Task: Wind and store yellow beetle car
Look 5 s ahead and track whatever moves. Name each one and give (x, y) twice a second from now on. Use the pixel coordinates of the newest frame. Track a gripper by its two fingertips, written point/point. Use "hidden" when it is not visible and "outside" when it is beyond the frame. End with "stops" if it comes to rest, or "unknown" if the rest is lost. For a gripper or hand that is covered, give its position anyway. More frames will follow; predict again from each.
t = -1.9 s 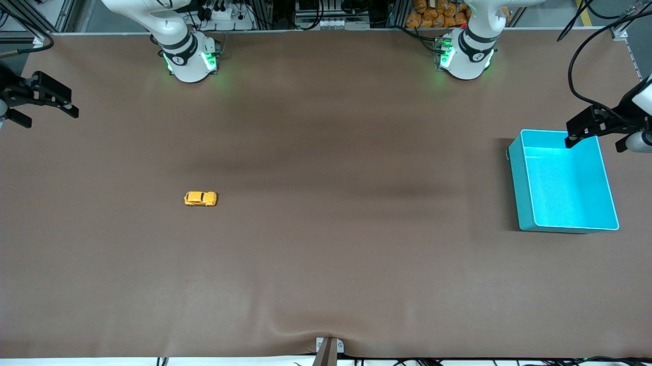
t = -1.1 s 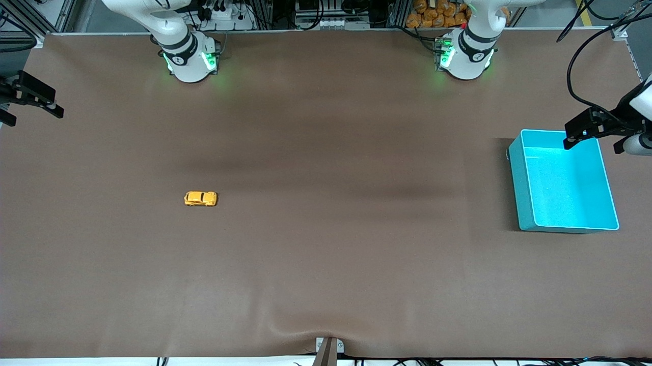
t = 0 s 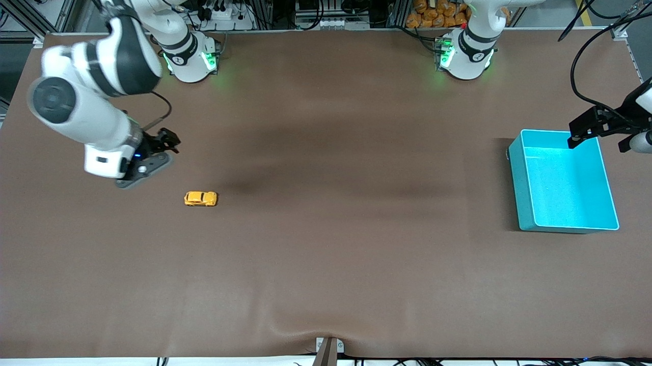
yellow beetle toy car: (201, 198) (201, 198) (201, 198) (201, 198) (201, 198) (201, 198) (201, 198) (200, 198) (196, 199) (189, 200) (180, 200)
robot's right gripper: (146, 169)/(175, 151) (166, 183)/(185, 159) (170, 202)/(179, 176) (187, 205)/(192, 180) (195, 207)/(200, 183) (197, 205)/(201, 187) (199, 203)/(201, 192) (199, 203)/(201, 192) (194, 203)/(196, 193) (187, 204)/(188, 193) (176, 205)/(178, 194)

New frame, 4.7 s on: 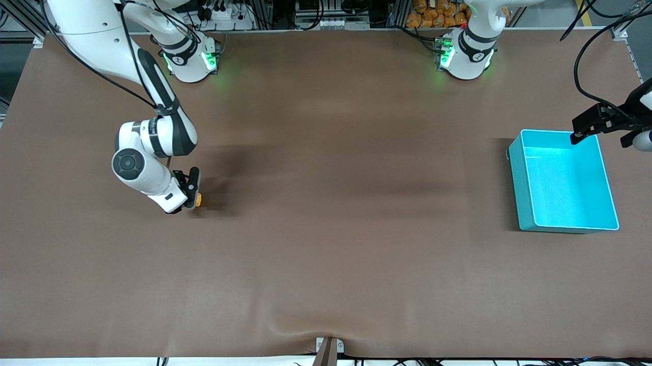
yellow beetle toy car: (185, 200) (177, 201) (168, 201) (159, 201) (151, 202) (169, 201) (199, 200) (313, 189) (448, 171) (491, 164) (492, 162)
robot's left gripper: (574, 141)/(620, 143) (574, 140)/(620, 143) (573, 140)/(619, 143) (573, 140)/(619, 143) (573, 140)/(619, 143) (573, 140)/(618, 143) (573, 140)/(618, 143) (572, 141)/(617, 142) (570, 141)/(615, 142) (566, 143)/(610, 144) (542, 148)/(580, 145)
robot's right gripper: (183, 204)/(185, 194) (173, 205)/(175, 194) (165, 205)/(167, 195) (156, 206)/(158, 196) (147, 207)/(149, 196) (142, 208)/(144, 197) (129, 219)/(134, 194) (123, 218)/(128, 192) (119, 216)/(125, 191) (121, 217)/(128, 192) (117, 225)/(130, 200)

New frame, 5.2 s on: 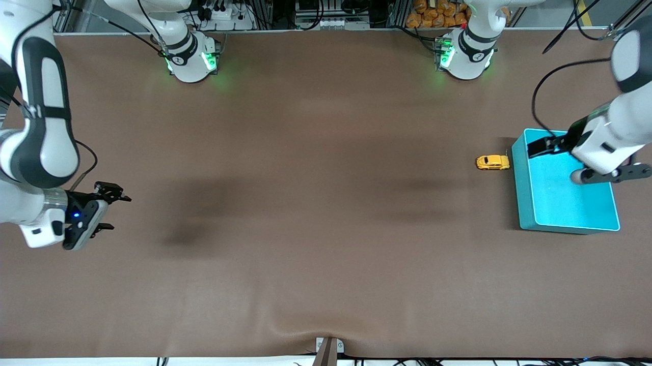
robot's left gripper: (530, 155)/(567, 151) (502, 174)/(532, 163) (484, 179)/(505, 160) (480, 183)/(495, 159) (484, 183)/(493, 158) (484, 179)/(491, 154) (494, 175)/(501, 150) (492, 172)/(500, 148) (493, 175)/(497, 151) (493, 173)/(496, 154) (494, 171)/(495, 158)
robot's right gripper: (112, 226)/(128, 200) (95, 218)/(124, 194) (68, 186)/(102, 170) (30, 160)/(72, 151) (35, 136)/(76, 131) (38, 133)/(79, 128) (37, 131)/(78, 126) (31, 126)/(73, 122) stops

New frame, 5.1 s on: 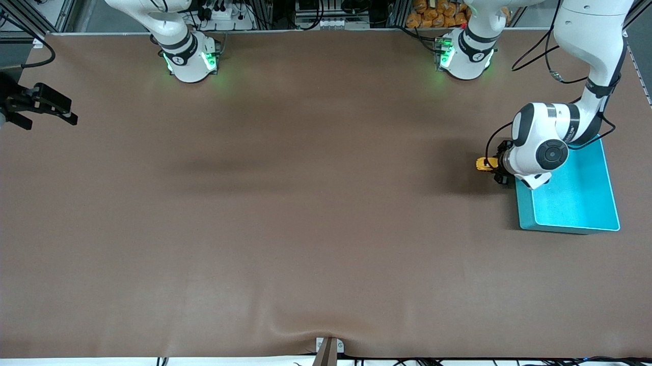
yellow beetle toy car: (492, 164) (494, 170) (510, 177) (533, 174) (554, 172) (562, 182) (561, 186) (555, 188) stops
robot's left gripper: (494, 171)/(495, 158) (496, 177)/(497, 164) (515, 185)/(517, 171) (532, 184)/(538, 171) (553, 180)/(564, 170) (558, 187)/(571, 181) (557, 189)/(572, 186) (550, 191)/(564, 188) (547, 193)/(569, 188) (557, 198)/(587, 190) (590, 196)/(625, 183)

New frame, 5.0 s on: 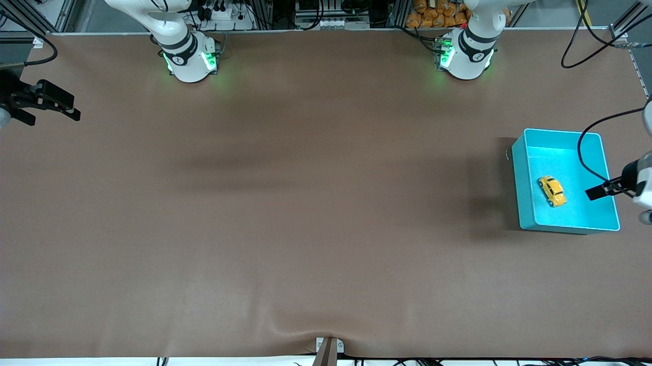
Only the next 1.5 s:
robot's left gripper: (590, 195)/(626, 183) (592, 172)/(633, 162) (566, 157)/(610, 151) (539, 143)/(583, 144)

